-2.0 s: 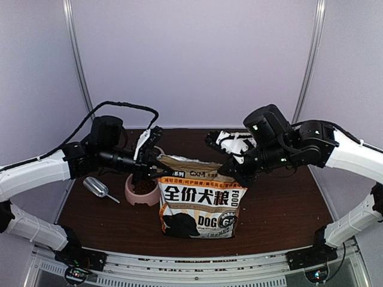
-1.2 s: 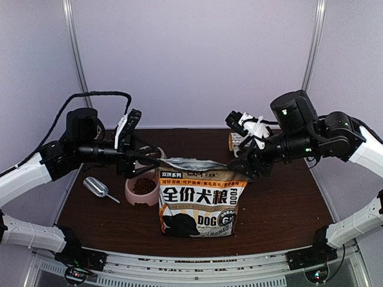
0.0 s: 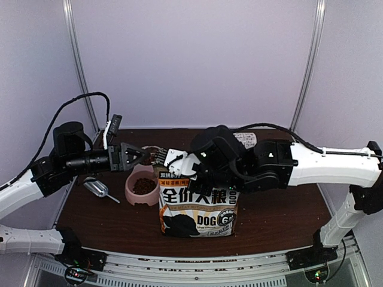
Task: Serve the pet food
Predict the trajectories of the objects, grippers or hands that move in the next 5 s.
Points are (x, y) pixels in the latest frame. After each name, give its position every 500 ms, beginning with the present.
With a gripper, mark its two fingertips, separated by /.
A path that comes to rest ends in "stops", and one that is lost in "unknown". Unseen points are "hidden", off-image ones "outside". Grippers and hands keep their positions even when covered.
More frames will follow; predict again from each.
robot's left gripper: (142, 156)/(149, 153) (147, 169)/(154, 162) (155, 170)/(160, 161) (158, 173)/(160, 170) (161, 171)/(161, 171) (159, 171)/(159, 170) (157, 171)/(157, 171) (156, 172)/(157, 172) (156, 174)/(157, 174) (152, 176)/(152, 177) (152, 179)/(152, 179)
robot's right gripper: (183, 168)/(183, 168) (182, 170)/(182, 169) (181, 171)/(181, 171) (180, 182)/(183, 168) (200, 185)/(212, 158) (239, 149)/(254, 149) (245, 167)/(252, 178) (237, 171)/(241, 183) (229, 175)/(232, 186) (226, 176)/(226, 176) (228, 179)/(228, 179)

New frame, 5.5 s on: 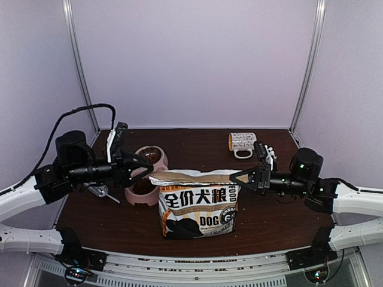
robot's left gripper: (147, 160)/(152, 168) (158, 170)/(163, 181) (164, 174)/(166, 181) (167, 179)/(167, 179) (164, 178)/(164, 178) stops
robot's right gripper: (231, 177)/(231, 177) (231, 178)/(231, 178) (231, 178)/(231, 178) (232, 177)/(232, 178) (241, 158)/(246, 158) (230, 167)/(236, 163) (229, 175)/(232, 172) (233, 178)/(233, 178) (231, 165)/(235, 158) (194, 183)/(200, 167) (191, 180)/(193, 176)

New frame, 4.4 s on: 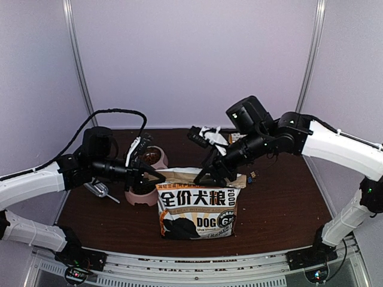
orange and white dog food bag: (198, 203) (198, 203) (198, 203) (199, 203) (199, 203) (199, 203) (196, 202) (192, 201) (189, 199) (186, 199) (186, 199)
robot's left gripper: (164, 178)/(164, 178) (164, 178)/(164, 178) (166, 167)/(166, 179) (167, 178)/(167, 179) (168, 179)/(168, 179) (167, 176)/(167, 177) (164, 174)/(164, 174) (159, 174)/(159, 174) (153, 172)/(153, 173) (148, 153)/(150, 167) (113, 130)/(123, 133)
robot's right gripper: (196, 182)/(202, 166) (191, 180)/(193, 175) (193, 179)/(193, 179) (188, 181)/(190, 175) (176, 178)/(177, 175) (181, 177)/(181, 176) (210, 173)/(211, 172) (224, 174)/(224, 173) (253, 179)/(254, 178) (253, 165)/(265, 161) (256, 168)/(266, 168)

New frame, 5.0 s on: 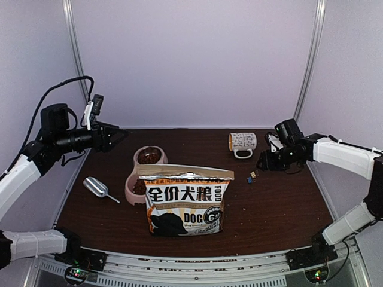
yellow binder clip: (253, 175) (253, 175) (253, 175) (253, 175) (253, 175) (253, 175) (253, 173) (257, 161) (232, 161) (206, 160) (188, 163)
robot's left gripper: (119, 129)/(128, 133) (98, 136)/(111, 138) (98, 137)/(111, 139) (98, 137)/(111, 139) (98, 137)/(111, 139) (99, 137)/(111, 139) (99, 137)/(111, 139) (98, 136)/(110, 136) (111, 125)/(119, 129) (161, 143)/(165, 153) (179, 158)/(179, 168)
robot's right gripper: (257, 166)/(267, 166) (252, 167)/(261, 168) (254, 170)/(260, 171) (253, 168)/(258, 168) (253, 168)/(258, 168) (253, 170)/(257, 171) (254, 168)/(254, 168) (257, 159)/(257, 159) (256, 134)/(256, 134) (211, 144)/(211, 144) (190, 158)/(190, 158)

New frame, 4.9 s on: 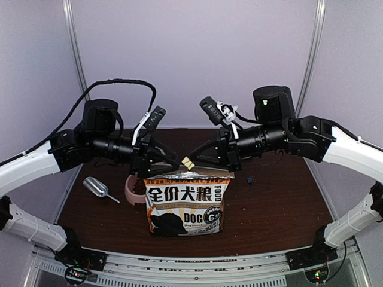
yellow binder clip: (188, 163) (187, 165) (186, 167) (186, 168) (185, 168) (183, 167) (184, 169) (186, 170) (187, 171) (189, 171) (190, 166)
robot's left gripper: (177, 157)/(178, 167) (184, 166)/(184, 171) (185, 170)/(184, 171) (184, 171)/(184, 172) (183, 172)/(183, 173) (182, 172)/(182, 173) (182, 173)/(182, 174) (170, 151)/(172, 166) (140, 154)/(151, 160) (142, 168)/(153, 174) (148, 170)/(152, 174)
robot's right gripper: (191, 157)/(191, 157) (187, 162)/(187, 162) (187, 162)/(187, 162) (189, 170)/(190, 162) (192, 167)/(196, 155) (186, 171)/(188, 161) (187, 168)/(187, 164) (187, 168)/(188, 164) (190, 167)/(191, 164) (192, 167)/(193, 164) (193, 163)/(194, 160)

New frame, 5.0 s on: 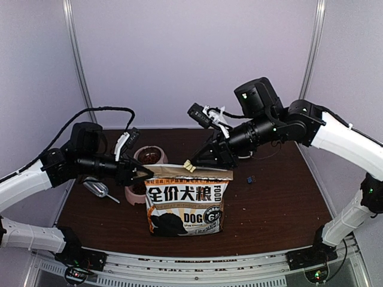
orange and white dog food bag: (186, 199) (186, 199) (200, 203) stops
yellow binder clip: (190, 166) (183, 160) (189, 168) (188, 169) (187, 170) (185, 170) (183, 172) (181, 173) (179, 173) stops
robot's left gripper: (149, 170)/(152, 174) (154, 175)/(154, 176) (172, 178)/(172, 178) (173, 179)/(173, 179) (173, 179)/(173, 180) (173, 180)/(173, 180) (171, 180)/(171, 181) stops
robot's right gripper: (192, 162)/(193, 159) (185, 157)/(186, 154) (190, 164)/(191, 162) (191, 166)/(192, 163) (188, 167)/(189, 164) (185, 167)/(185, 164) (184, 170)/(184, 167) (181, 171)/(181, 168) (179, 170)/(179, 167) (177, 170)/(177, 168) (181, 167)/(181, 165)

